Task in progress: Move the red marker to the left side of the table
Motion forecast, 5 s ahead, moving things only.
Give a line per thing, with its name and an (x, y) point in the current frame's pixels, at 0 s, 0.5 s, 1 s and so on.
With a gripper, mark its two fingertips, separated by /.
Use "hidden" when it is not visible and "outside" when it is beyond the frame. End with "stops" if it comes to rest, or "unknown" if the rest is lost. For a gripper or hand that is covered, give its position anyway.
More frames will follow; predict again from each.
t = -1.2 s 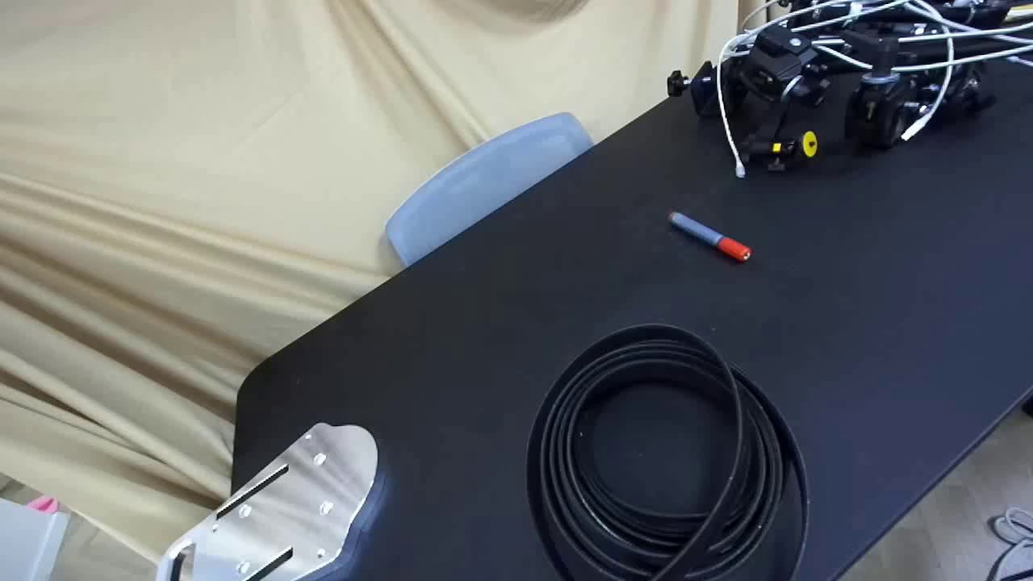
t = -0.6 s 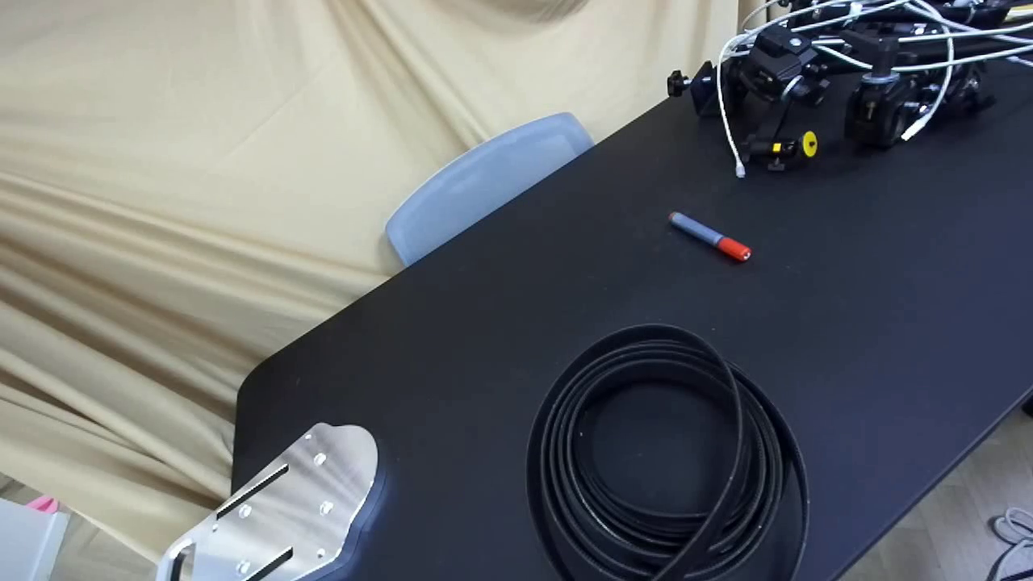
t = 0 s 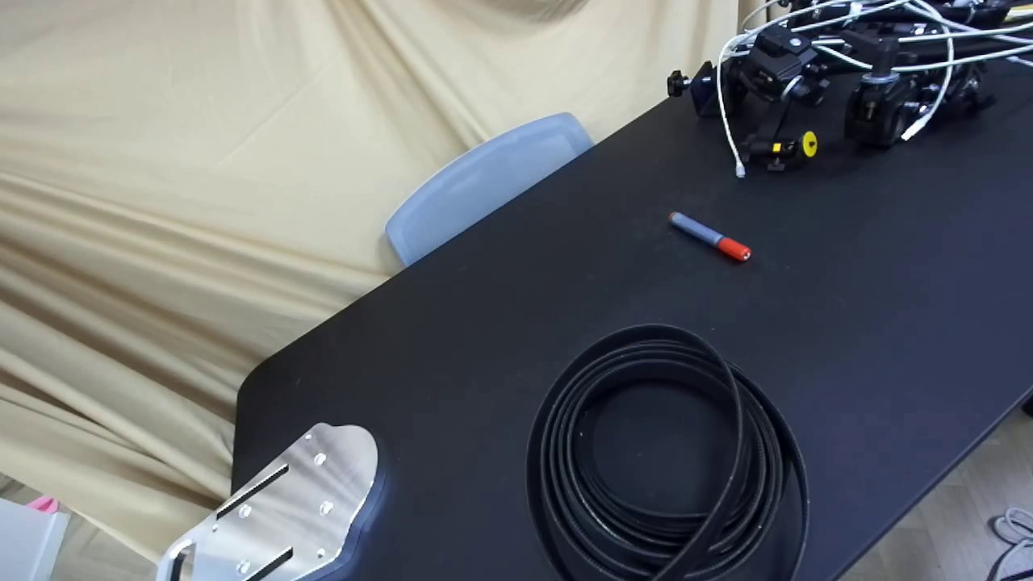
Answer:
gray marker with red cap: (710, 236) (710, 236) (710, 236) (710, 236) (710, 236) (710, 236) (710, 236) (711, 235) (709, 226) (699, 210) (690, 232)
black robot gripper: outside (883, 68)/(980, 23) (822, 93)/(915, 49) (798, 98)/(883, 70) (723, 146)/(801, 105) (690, 189)/(751, 149) (682, 217)/(724, 185) (684, 233)/(708, 212) (686, 227)/(696, 214) (674, 210)/(684, 197) (664, 233)/(676, 219)

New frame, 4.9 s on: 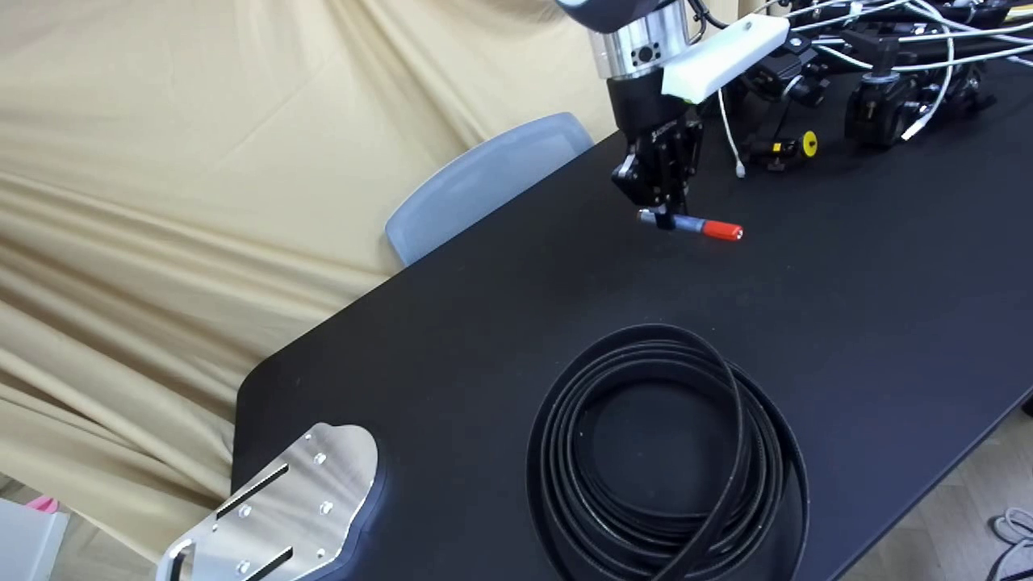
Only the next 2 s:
gray marker with red cap: (691, 224) (686, 282) (690, 294) (695, 303) (699, 311)
black robot gripper: (665, 226)/(676, 211) (661, 282)/(673, 266) (654, 282)/(684, 258) (647, 279)/(695, 245) (641, 276)/(705, 234)

